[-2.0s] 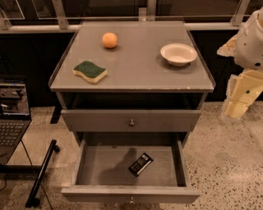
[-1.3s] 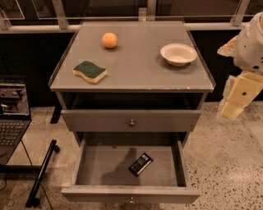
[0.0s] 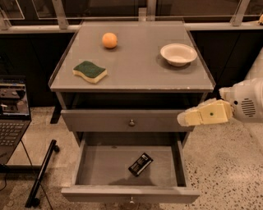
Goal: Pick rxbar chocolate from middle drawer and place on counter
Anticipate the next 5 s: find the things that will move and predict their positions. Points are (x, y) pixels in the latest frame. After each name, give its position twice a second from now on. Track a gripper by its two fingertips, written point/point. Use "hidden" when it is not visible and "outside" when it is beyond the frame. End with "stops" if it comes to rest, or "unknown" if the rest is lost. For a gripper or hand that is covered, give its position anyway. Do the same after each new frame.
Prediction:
robot gripper with yellow fingers: (179, 120)/(220, 90) (174, 125)/(216, 96) (157, 139)/(198, 111) (140, 154)/(179, 126) (135, 159)/(172, 130) (136, 161)/(169, 132) (138, 165)/(165, 137) (137, 167)/(163, 141) (130, 170)/(156, 148) (126, 172)/(151, 153) (126, 172)/(152, 153)

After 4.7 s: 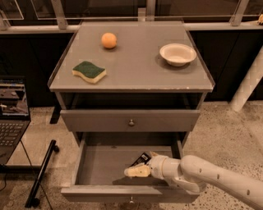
robot gripper with yellow fingers: (125, 172)/(151, 153) (127, 172)/(153, 154) (128, 171)/(155, 154) (128, 171)/(155, 154) (126, 171)/(154, 156) (123, 173)/(153, 158) (122, 174)/(153, 159) (121, 175)/(153, 159) (122, 176)/(154, 159) (122, 175)/(153, 158) (122, 174)/(152, 157)

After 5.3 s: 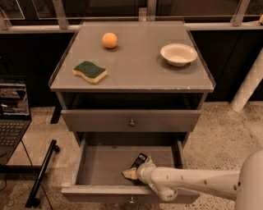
black rxbar chocolate bar: (138, 165) (136, 166) (135, 166) (135, 166) (135, 166) (151, 156) (168, 146) (171, 142) (171, 144) (170, 150) (170, 154)
robot gripper with yellow fingers: (123, 173)/(150, 156) (124, 170)/(146, 156) (125, 169)/(145, 157) (126, 169)/(144, 157) (127, 168)/(143, 158) (144, 158)/(158, 148) (160, 147)/(173, 138) (164, 142)/(176, 134) (164, 143)/(174, 135) (162, 150)/(173, 140) (162, 153)/(172, 143)

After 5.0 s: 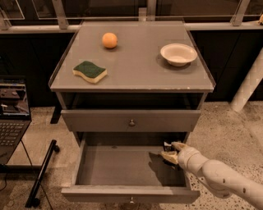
black rxbar chocolate bar: (170, 154) (172, 149) (172, 150) (175, 144) (180, 132) (181, 128) (182, 124) (180, 104) (178, 84) (169, 70) (160, 56)
robot gripper with yellow fingers: (162, 153)/(172, 143) (164, 150)/(174, 138) (164, 150)/(174, 138) (166, 146)/(178, 132) (170, 135)/(184, 119) (171, 131)/(185, 115) (173, 128)/(186, 111) (172, 110)/(182, 90) (172, 91)/(178, 70) (163, 76)/(168, 56) (154, 61)/(158, 41)

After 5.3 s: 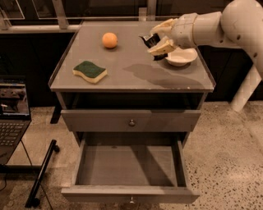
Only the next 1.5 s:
black rxbar chocolate bar: (154, 47) (157, 51) (160, 56) (162, 59)
robot gripper with yellow fingers: (148, 51)/(151, 31) (151, 55)/(155, 36) (154, 58)/(158, 41) (155, 61)/(161, 44)

